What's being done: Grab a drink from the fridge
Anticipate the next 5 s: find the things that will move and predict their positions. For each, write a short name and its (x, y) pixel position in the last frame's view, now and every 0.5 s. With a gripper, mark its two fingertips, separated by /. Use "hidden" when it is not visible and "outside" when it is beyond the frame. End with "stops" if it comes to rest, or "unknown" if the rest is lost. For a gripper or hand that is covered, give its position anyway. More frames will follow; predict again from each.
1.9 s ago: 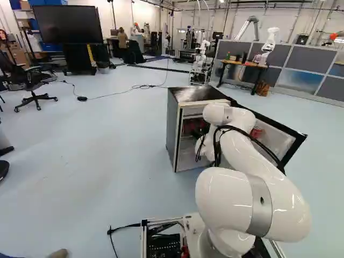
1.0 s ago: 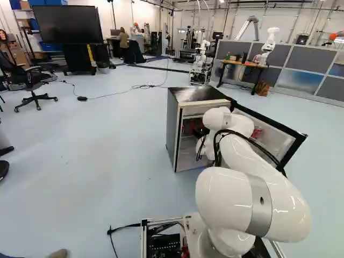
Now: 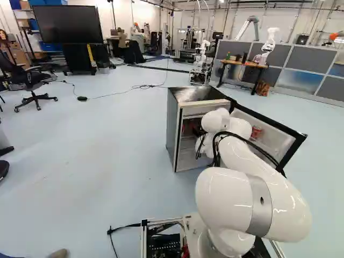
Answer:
red soda can: (201, 125) (201, 125) (201, 125) (201, 125) (201, 125) (201, 125) (202, 125) (204, 126) (205, 128) (206, 130) (206, 132)
robot's right gripper: (194, 126)/(207, 126) (194, 124)/(208, 124) (194, 123)/(208, 123) (195, 123)/(208, 123) (198, 122)/(204, 122) (199, 121)/(204, 121) (200, 120)/(205, 120) (200, 123)/(205, 123) (200, 126)/(206, 126) (201, 128)/(206, 128) (201, 130)/(207, 130)

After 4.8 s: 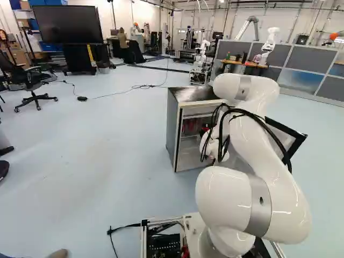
red soda can: (206, 131) (206, 132) (206, 132) (207, 129) (207, 126) (208, 123) (209, 118) (210, 114) (211, 109) (211, 105) (210, 101)
robot's right gripper: (201, 129)/(207, 129) (201, 130)/(207, 131) (201, 131)/(207, 131) (201, 127)/(208, 128) (202, 123)/(209, 124) (203, 119)/(210, 120) (204, 114)/(211, 115) (205, 110)/(212, 110) (205, 105)/(213, 106) (205, 101)/(213, 101) (205, 95)/(212, 95)

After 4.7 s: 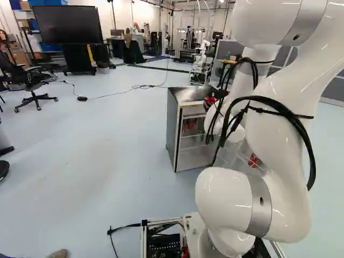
red soda can: (211, 104) (210, 100) (208, 97) (207, 95) (205, 93) stops
robot's right gripper: (205, 99)/(212, 99) (205, 94)/(212, 94) (203, 94)/(210, 94) (202, 90)/(209, 90) (201, 88)/(207, 88) (200, 88)/(206, 88) (199, 90)/(205, 90) (197, 91)/(207, 90) (194, 92)/(212, 91) (195, 90)/(214, 89) (200, 89)/(221, 89)

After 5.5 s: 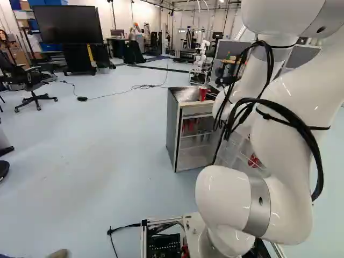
robot's right gripper: (209, 91)/(231, 90) (219, 91)/(241, 91) (227, 90)/(251, 91) (236, 91)/(260, 92) (249, 90)/(274, 93) (256, 90)/(281, 95) (259, 91)/(282, 99) (261, 89)/(284, 97) (261, 98)/(283, 107) (262, 107)/(284, 116) (263, 113)/(285, 123)

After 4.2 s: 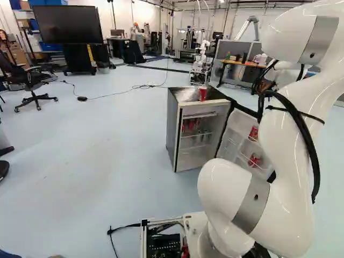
mini fridge door: (253, 146) (253, 146) (253, 146) (252, 147) (249, 147) (245, 148) (239, 149) (232, 150) (226, 150) (220, 150) (216, 150)
robot's right gripper: (261, 102)/(284, 111) (262, 110)/(284, 120) (262, 114)/(284, 124) (260, 119)/(281, 129) (260, 125)/(280, 136) (260, 130)/(282, 142) (262, 134)/(287, 144) (264, 137)/(291, 145) (264, 140)/(293, 144) (260, 141)/(287, 139) (252, 141)/(276, 135)

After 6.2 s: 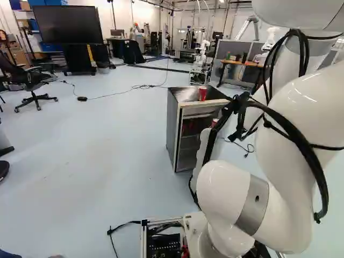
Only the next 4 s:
mini fridge door: (211, 150) (211, 150) (211, 150) (209, 150) (208, 149) (207, 149) (205, 148) stops
robot's right gripper: (229, 138)/(246, 125) (222, 138)/(238, 124) (217, 137)/(232, 123) (215, 136)/(229, 121) (212, 134)/(225, 119) (210, 131)/(223, 117) (208, 128)/(222, 116) (206, 127)/(222, 117) (204, 127)/(221, 120)

